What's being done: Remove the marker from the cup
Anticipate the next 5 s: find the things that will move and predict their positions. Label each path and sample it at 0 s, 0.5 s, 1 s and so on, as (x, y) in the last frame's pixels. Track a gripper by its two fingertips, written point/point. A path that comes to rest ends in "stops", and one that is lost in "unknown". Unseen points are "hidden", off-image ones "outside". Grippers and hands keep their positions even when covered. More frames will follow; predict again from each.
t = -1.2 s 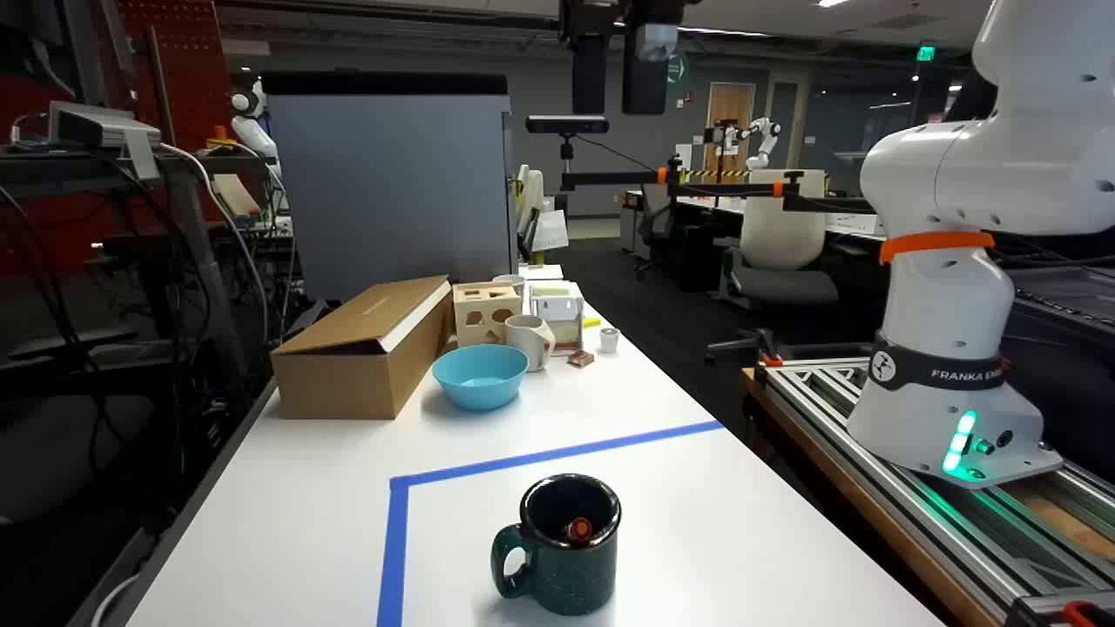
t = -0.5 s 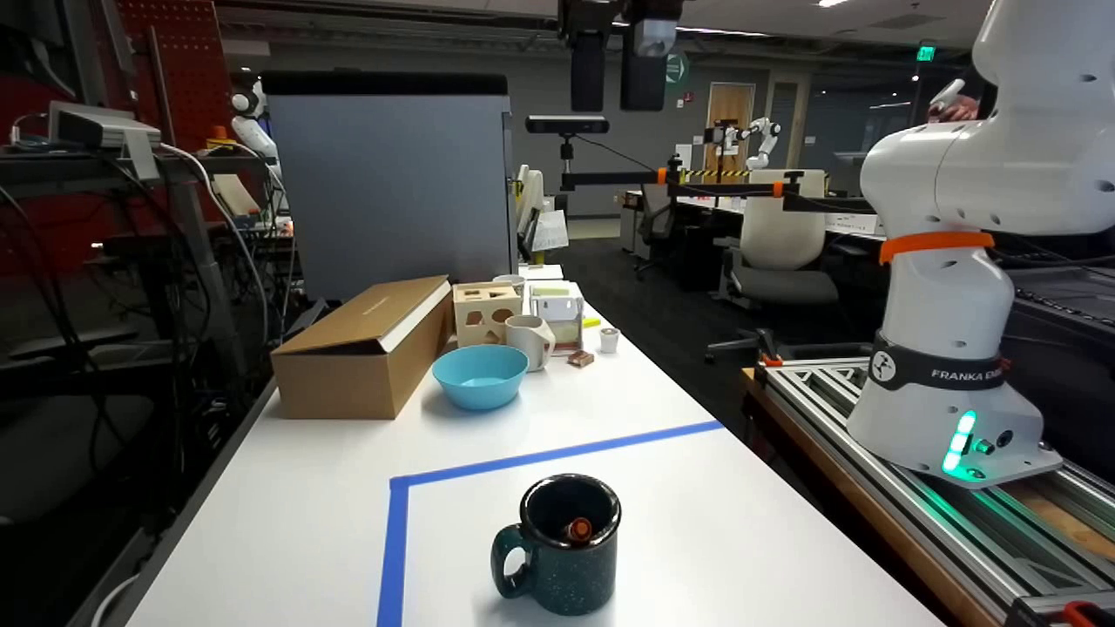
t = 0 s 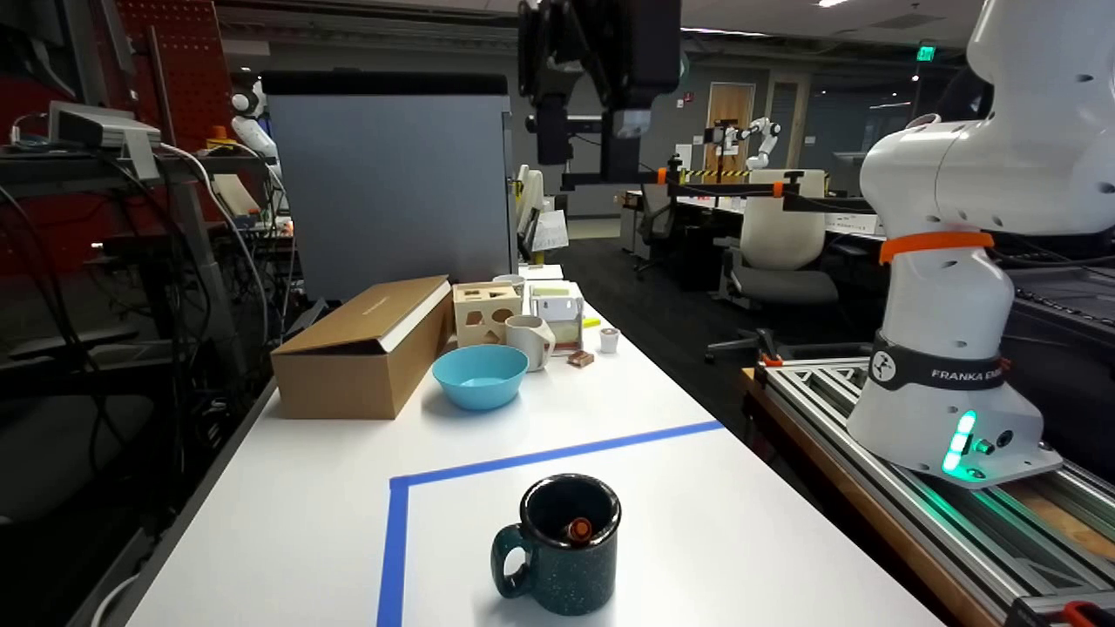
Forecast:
gripper: (548, 166)/(609, 184) (467, 254)/(540, 282) (471, 361)/(562, 377) (477, 372)/(566, 386) (523, 420)/(616, 420) (540, 428)/(628, 417) (524, 447)/(609, 446) (532, 464)/(617, 461) (527, 498)/(613, 495) (550, 525)/(590, 524) (542, 534)/(588, 532)

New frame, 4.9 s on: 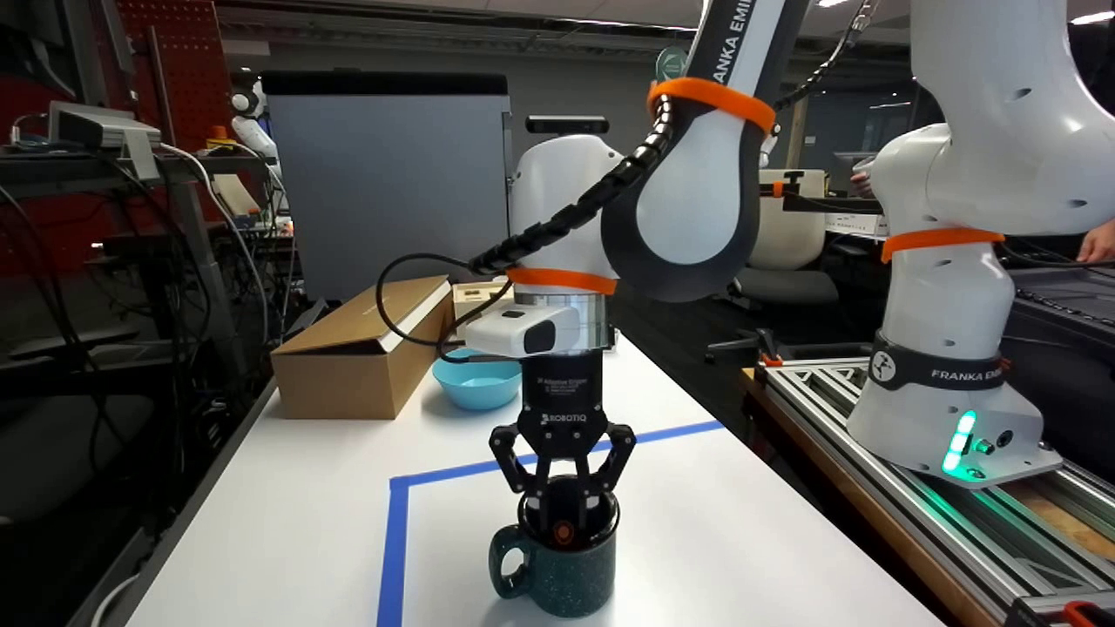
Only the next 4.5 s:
marker with orange cap: (563, 540) (562, 543) (567, 540) (592, 515) (631, 564) hidden hidden hidden hidden hidden
dark green mug: (559, 547) (556, 554) (554, 569) (554, 571) (554, 571) (554, 571) hidden hidden (554, 571) (554, 571)
gripper: (547, 530)/(579, 528) (549, 558)/(582, 555) (555, 563)/(575, 561) (579, 545)/(602, 542) (617, 596)/(640, 587) outside outside outside outside/(696, 554) outside/(699, 552)

